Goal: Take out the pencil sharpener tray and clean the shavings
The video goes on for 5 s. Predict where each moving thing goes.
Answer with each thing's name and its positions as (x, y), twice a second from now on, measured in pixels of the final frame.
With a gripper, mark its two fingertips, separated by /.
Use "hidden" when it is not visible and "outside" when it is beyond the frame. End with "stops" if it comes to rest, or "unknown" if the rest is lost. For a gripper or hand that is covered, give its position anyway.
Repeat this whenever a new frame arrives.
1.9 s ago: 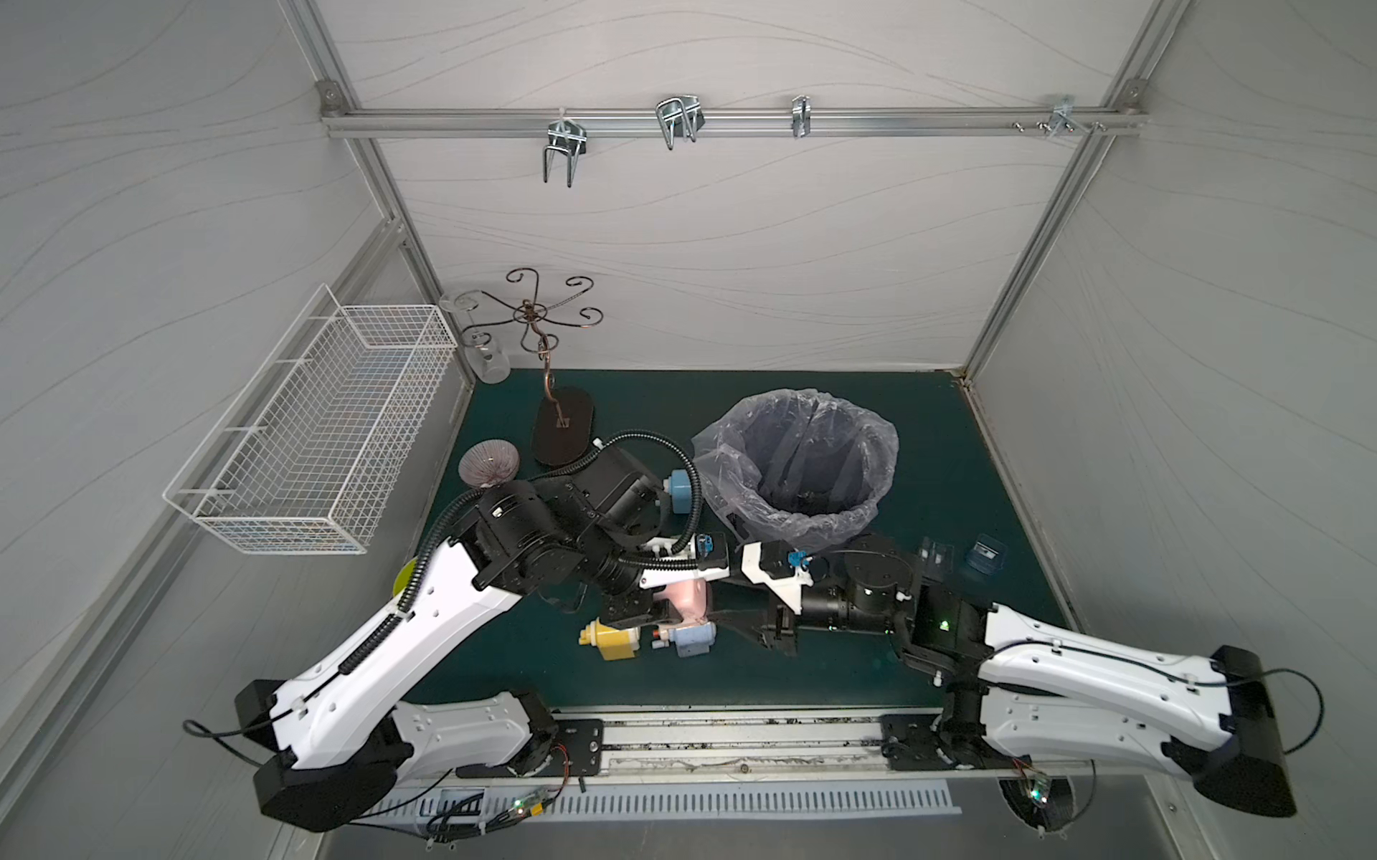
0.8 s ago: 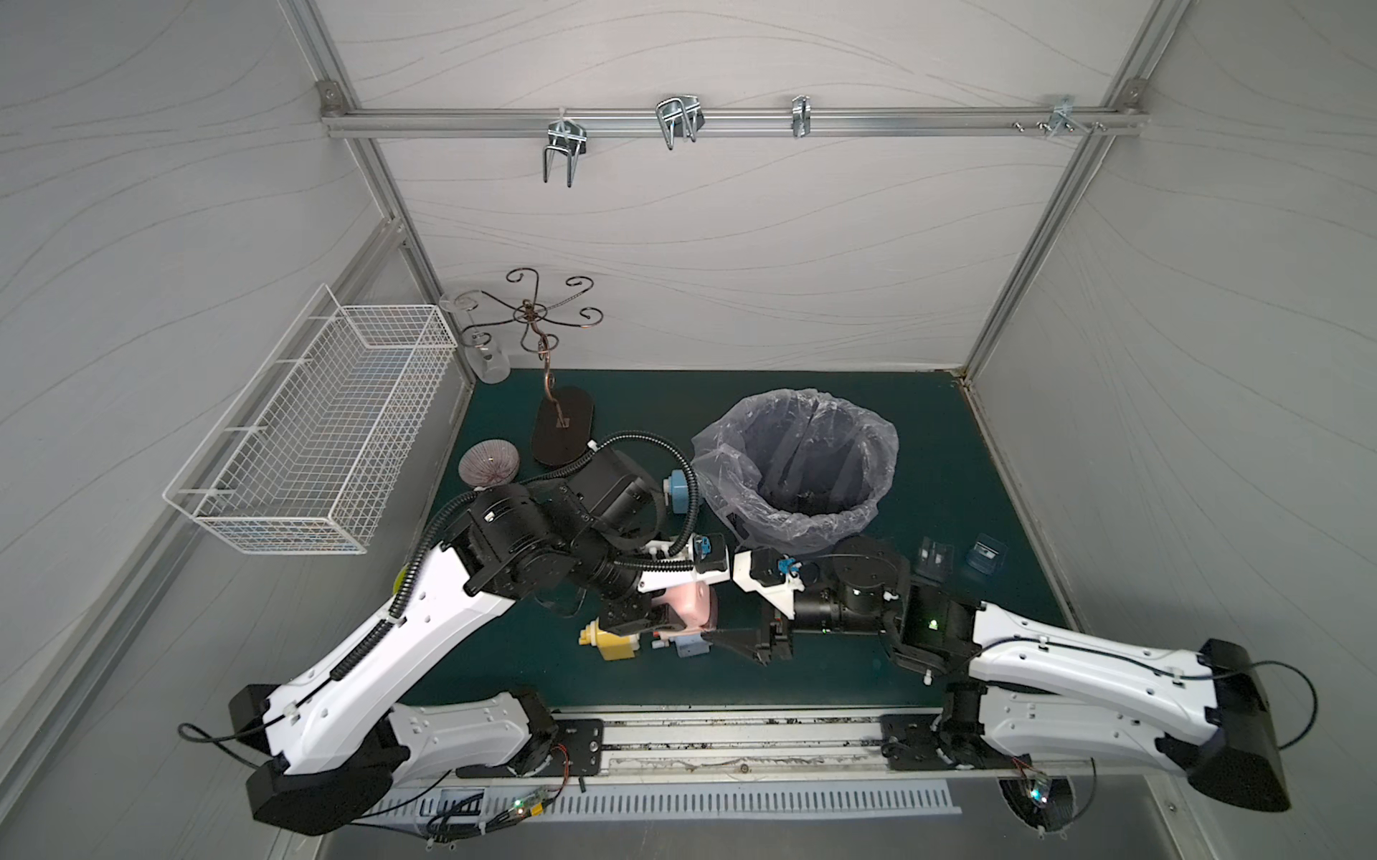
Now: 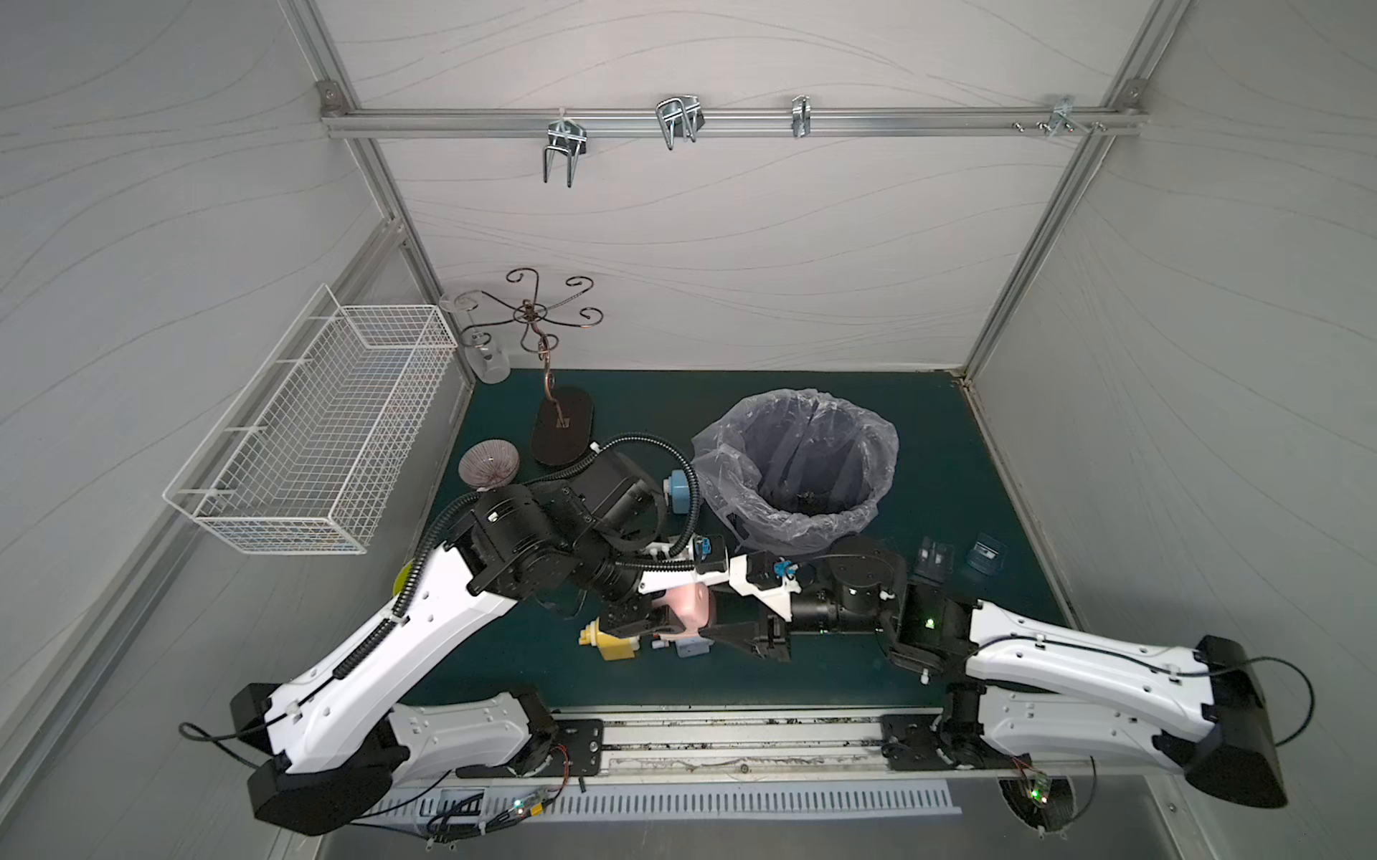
pink pencil sharpener: (682, 604) (688, 602) (693, 604) (697, 606) (688, 612) (677, 618) (666, 624) stops
translucent pink shavings tray: (701, 606) (708, 604) (713, 605) (719, 606) (741, 600) (765, 585) (792, 522) (828, 424) (820, 433) stops
left gripper: (684, 628)/(676, 589) (691, 626)/(680, 587) (694, 627)/(685, 589) (697, 628)/(691, 591) (686, 633)/(681, 596) (675, 637)/(671, 601) (663, 641)/(662, 605) (656, 645)/(656, 608) stops
right gripper: (699, 632)/(701, 585) (706, 630)/(708, 585) (713, 630)/(714, 585) (721, 630)/(721, 585) (747, 625)/(751, 579) (773, 611)/(781, 565) (798, 546)/(812, 508) (830, 428)/(839, 417) (825, 447)/(833, 418) stops

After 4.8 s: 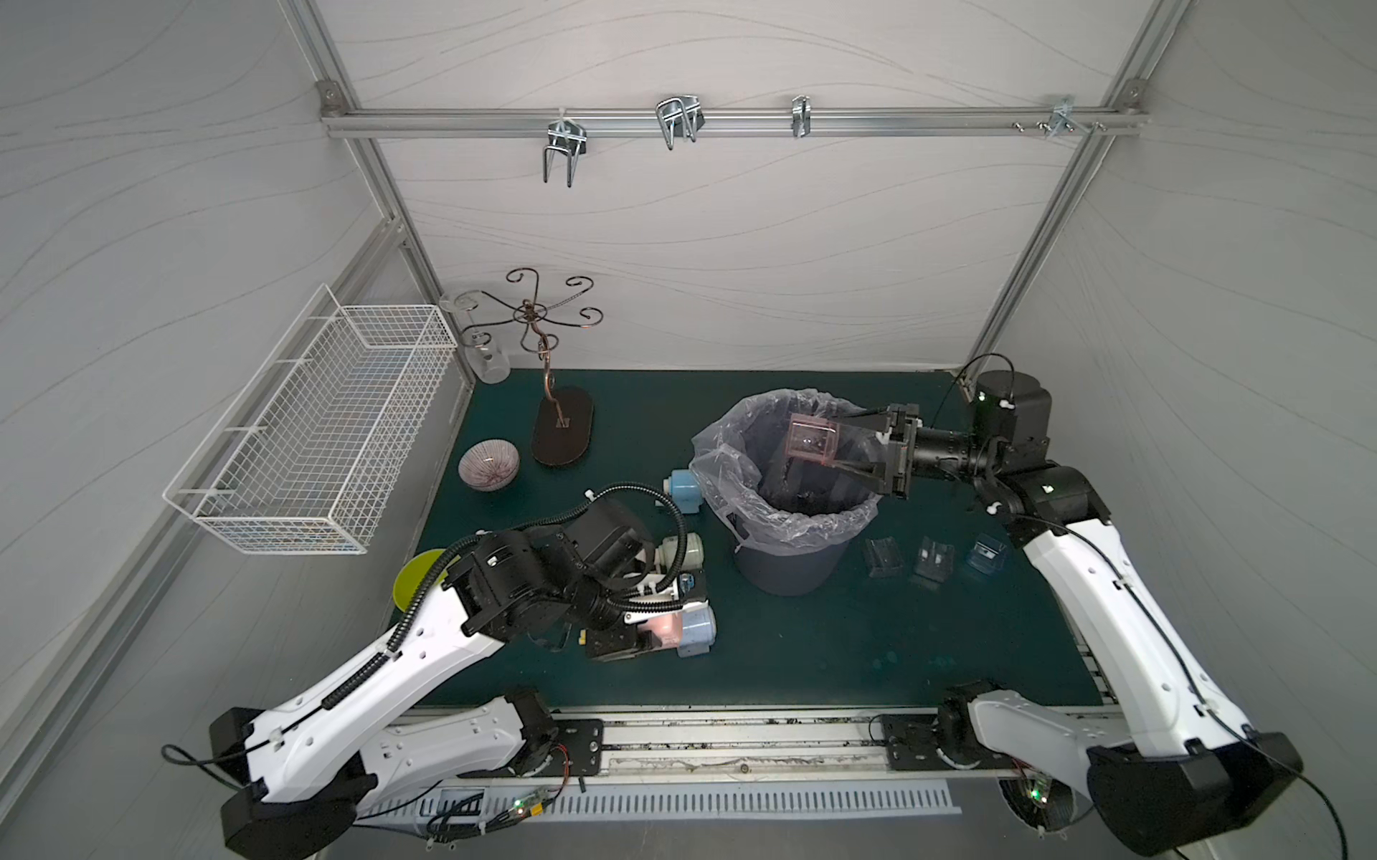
pink pencil sharpener: (658, 630) (657, 626) (634, 557) (608, 510) (611, 501) stops
translucent pink shavings tray: (811, 439) (811, 424) (844, 418) (898, 496) (925, 525) (927, 534) (927, 543) (915, 553) (895, 563) hidden hidden
left gripper: (652, 647)/(654, 611) (650, 644)/(652, 607) (633, 576)/(630, 543) (608, 524)/(605, 495) (612, 515)/(610, 488) (619, 519)/(618, 490) (623, 522)/(620, 489) (624, 517)/(617, 485) (624, 507)/(614, 480) (615, 516)/(622, 483) (606, 539)/(616, 502)
right gripper: (818, 460)/(826, 417) (823, 448)/(830, 405) (857, 431)/(860, 412) (898, 516)/(921, 492) (919, 546)/(948, 523) (921, 552)/(951, 532) (921, 559)/(951, 541) (906, 565)/(935, 549) (883, 571)/(909, 557) (840, 623)/(862, 592) (812, 649)/(831, 612)

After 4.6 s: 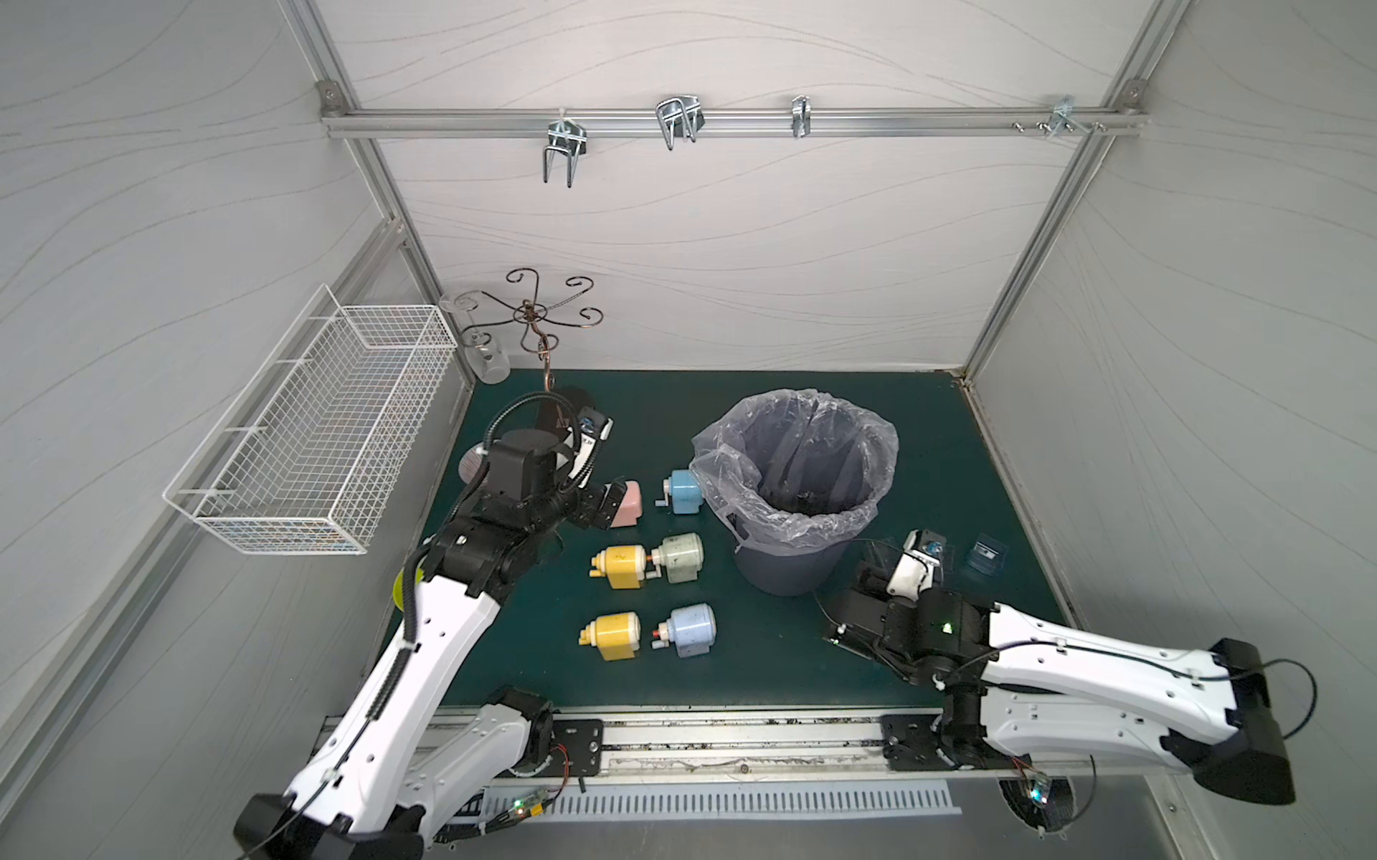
left gripper: (613, 518)/(624, 484) (605, 544)/(614, 506) (596, 570)/(604, 528) (593, 592)/(601, 545) (601, 607)/(601, 564) (609, 611)/(599, 576) (620, 572)/(612, 541) (622, 581)/(616, 546) stops
right gripper: (830, 636)/(852, 600) (807, 652)/(826, 615) (784, 667)/(800, 631) (766, 678)/(780, 640) (835, 626)/(855, 591) (902, 573)/(929, 546) (895, 568)/(928, 544) (898, 572)/(930, 546) stops

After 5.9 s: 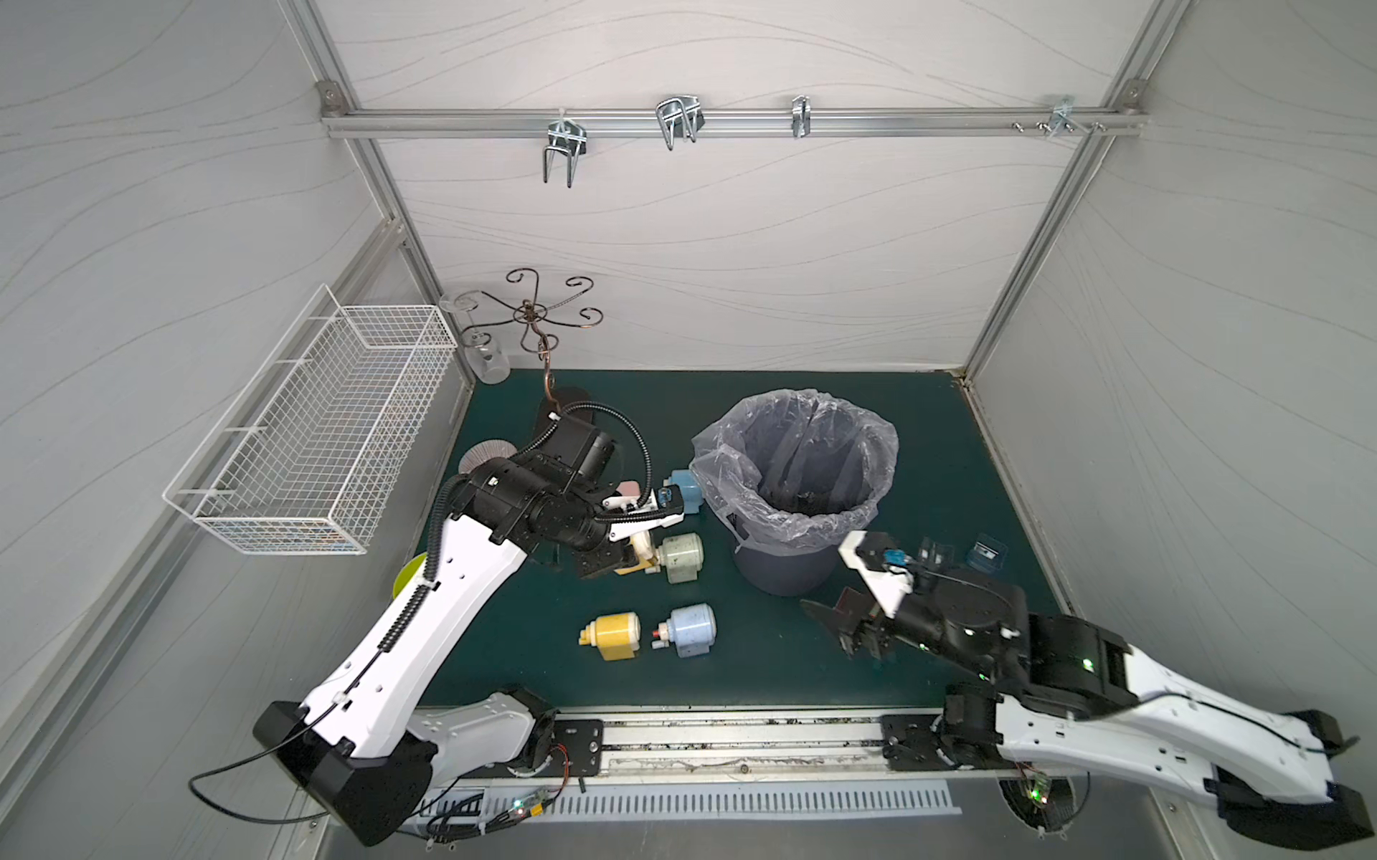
yellow pencil sharpener: (630, 550) (656, 597) (662, 614) (665, 623) (665, 623) (664, 622) (663, 624) (667, 626) stops
left gripper: (628, 563)/(624, 535) (653, 610)/(649, 580) (661, 628)/(656, 596) (665, 639)/(658, 604) (665, 639)/(658, 604) (667, 639)/(658, 605) (668, 641)/(657, 607) (671, 643)/(661, 608) stops
right gripper: (800, 604)/(830, 568) (727, 640)/(737, 571) (700, 650)/(706, 579) (684, 654)/(691, 587) (684, 651)/(690, 589) (684, 643)/(688, 596) (685, 643)/(689, 598) (688, 645)/(693, 600) stops

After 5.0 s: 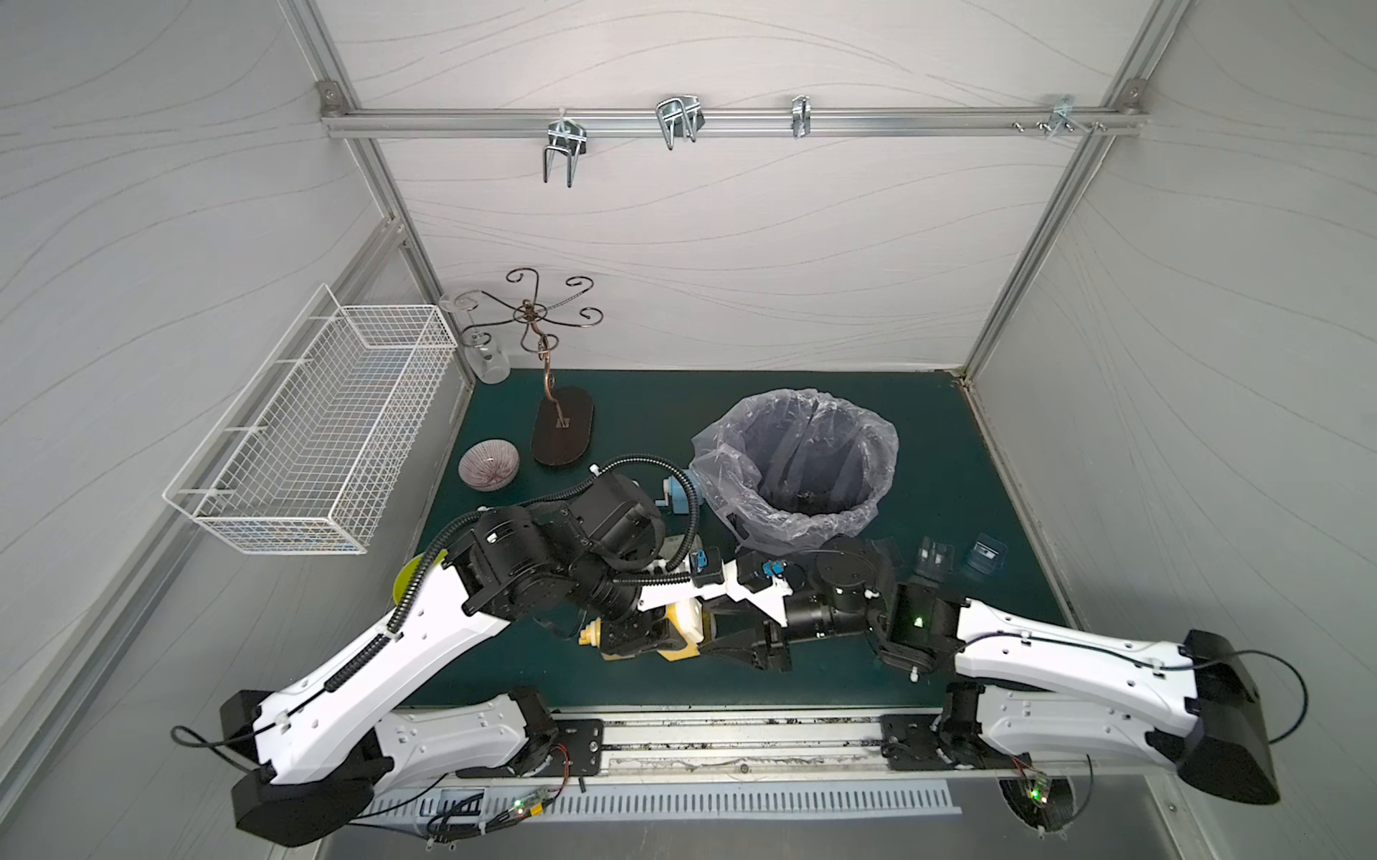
right gripper: (699, 645)/(701, 602) (698, 650)/(702, 596) (694, 675)/(696, 596) (688, 664)/(690, 599) (685, 663)/(687, 605) (682, 662)/(686, 608) (683, 663)/(686, 612) (683, 664)/(686, 617) (684, 664)/(686, 621) (692, 663)/(694, 622) (700, 662)/(702, 623)

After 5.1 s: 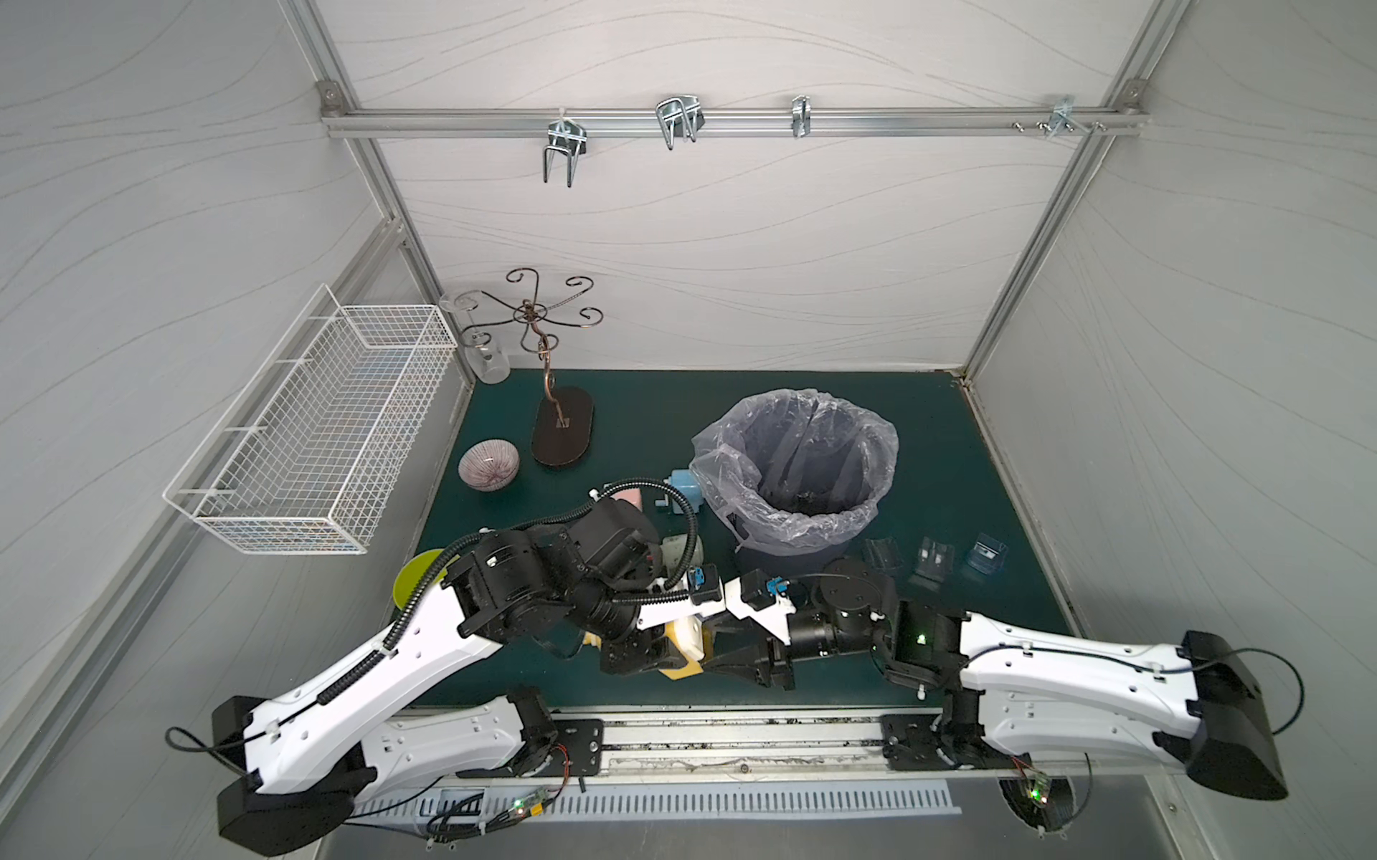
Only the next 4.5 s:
yellow pencil sharpener: (676, 647) (680, 645) (675, 650) (665, 660) (660, 665) stops
left gripper: (682, 664)/(669, 630) (686, 663)/(673, 628) (678, 667)/(668, 633) (666, 677)/(658, 643) (660, 682)/(653, 648) stops
right gripper: (701, 662)/(704, 623) (705, 660)/(707, 622) (706, 657)/(710, 611) (701, 683)/(703, 613) (692, 691)/(693, 620) (681, 684)/(684, 628) stops

